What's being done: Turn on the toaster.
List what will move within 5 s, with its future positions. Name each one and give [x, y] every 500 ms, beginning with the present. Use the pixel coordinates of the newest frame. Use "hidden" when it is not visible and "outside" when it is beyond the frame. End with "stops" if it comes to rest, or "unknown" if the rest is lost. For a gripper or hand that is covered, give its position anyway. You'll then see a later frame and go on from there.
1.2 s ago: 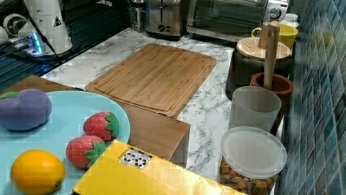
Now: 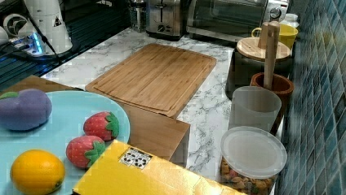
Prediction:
toaster lever: [161, 6] [161, 6] [161, 6] [161, 6] [161, 6] [161, 6] [161, 8] [161, 10] [160, 14] [160, 19] [160, 20]

